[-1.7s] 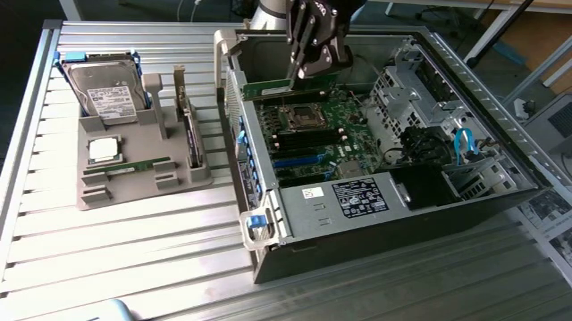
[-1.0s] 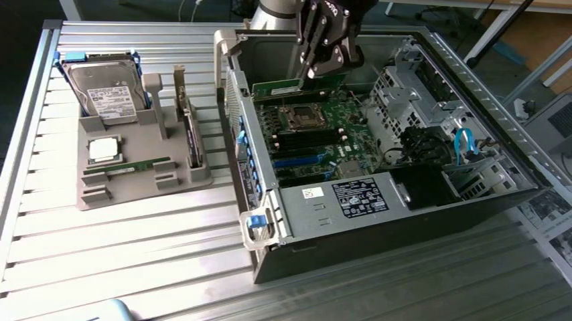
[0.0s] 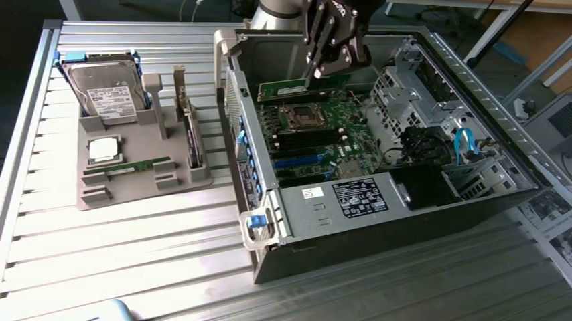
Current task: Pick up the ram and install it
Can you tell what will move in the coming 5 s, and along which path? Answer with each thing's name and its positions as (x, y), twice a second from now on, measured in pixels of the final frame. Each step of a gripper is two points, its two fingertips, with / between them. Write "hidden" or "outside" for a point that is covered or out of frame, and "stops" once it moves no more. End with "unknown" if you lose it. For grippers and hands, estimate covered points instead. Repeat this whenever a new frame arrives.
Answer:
green RAM stick: (304, 86) (309, 86) (313, 86) (317, 86) (321, 86) (325, 86) (331, 86) (336, 85) (341, 85) (344, 85) (347, 85)
gripper: (310, 83)/(311, 84) (315, 82)/(316, 84) (319, 82)/(320, 84) (323, 82)/(324, 84) (327, 82)/(328, 84) (332, 82)/(333, 84) (338, 82)/(339, 83) (343, 81)/(344, 83) (347, 81)/(348, 83) (352, 81)/(353, 82) (355, 81)/(356, 82)

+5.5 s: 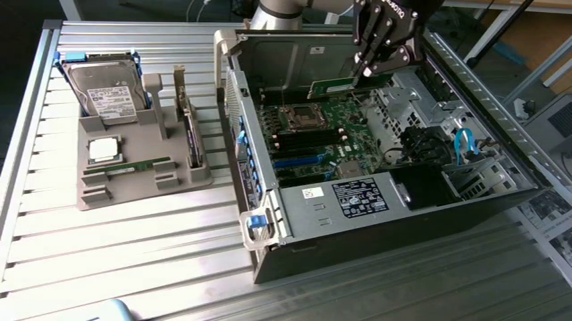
green RAM stick: (350, 85) (354, 85) (358, 85) (361, 84) (364, 84) (367, 84) (370, 84) (373, 85) (376, 85) (379, 85) (383, 85)
gripper: (358, 81)/(359, 82) (361, 80)/(362, 82) (364, 80)/(365, 82) (368, 80)/(369, 82) (372, 80)/(373, 82) (375, 80)/(376, 82) (378, 80)/(379, 82) (381, 80)/(382, 82) (384, 80)/(385, 82) (387, 80)/(388, 82) (390, 80)/(391, 82)

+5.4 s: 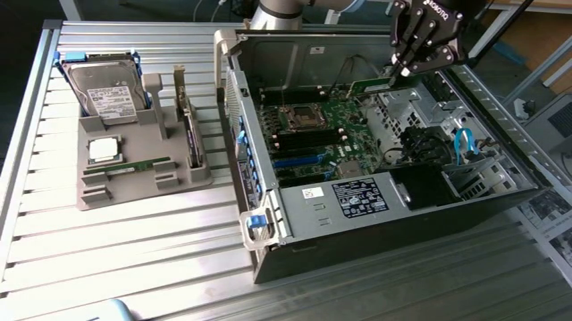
green RAM stick: (385, 85) (389, 84) (393, 83) (396, 83) (395, 81) (393, 79) (391, 76) (389, 73) stops
gripper: (393, 80)/(394, 82) (398, 80)/(399, 81) (403, 78)/(404, 80) (405, 78)/(406, 79) (405, 78)/(406, 79) (403, 74)/(404, 76) (400, 70)/(400, 71) stops

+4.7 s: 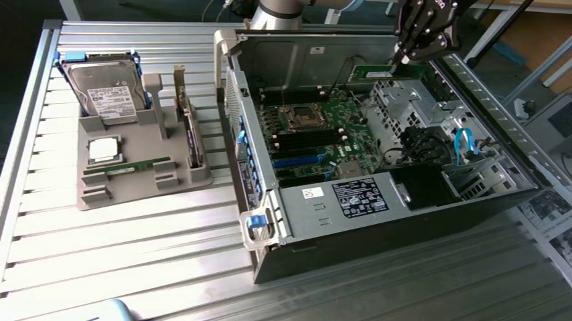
green RAM stick: (387, 73) (386, 74) (385, 76) (384, 77) (383, 78) (383, 79) (382, 81) (381, 82) stops
gripper: (397, 68)/(397, 70) (395, 70)/(396, 71) (394, 71)/(395, 72) (393, 72)/(394, 74) (393, 74)/(394, 75) (392, 75)/(393, 76) (391, 76)/(392, 77) (390, 78)/(391, 79) (390, 79)/(391, 81) stops

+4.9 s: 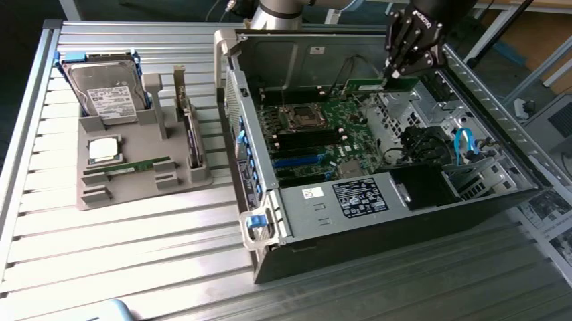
green RAM stick: (380, 86) (379, 87) (379, 89) (378, 90) (377, 92) (376, 93) (375, 95) (374, 96) (373, 98) stops
gripper: (388, 82)/(389, 83) (387, 83)/(388, 85) (386, 85)/(387, 86) (386, 86)/(387, 88) (385, 88)/(386, 89) (384, 89)/(385, 90) (383, 91)/(384, 92) (382, 92)/(383, 94) (381, 94)/(382, 95) stops

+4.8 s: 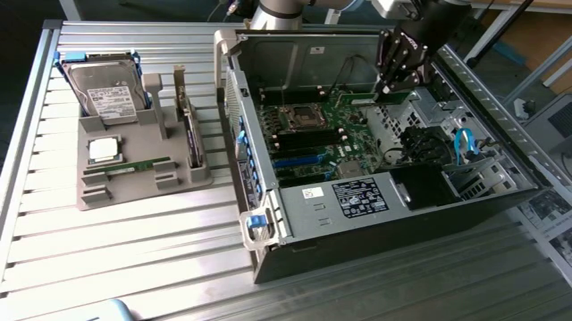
green RAM stick: (372, 100) (371, 101) (371, 102) (370, 103) (369, 105) (368, 106) (367, 108) (366, 109) stops
gripper: (380, 96)/(381, 98) (379, 98)/(380, 99) (379, 99)/(379, 100) (378, 100)/(379, 101) (377, 101)/(378, 103) (376, 103)/(377, 104) (375, 104)/(376, 106) (374, 106)/(375, 107) stops

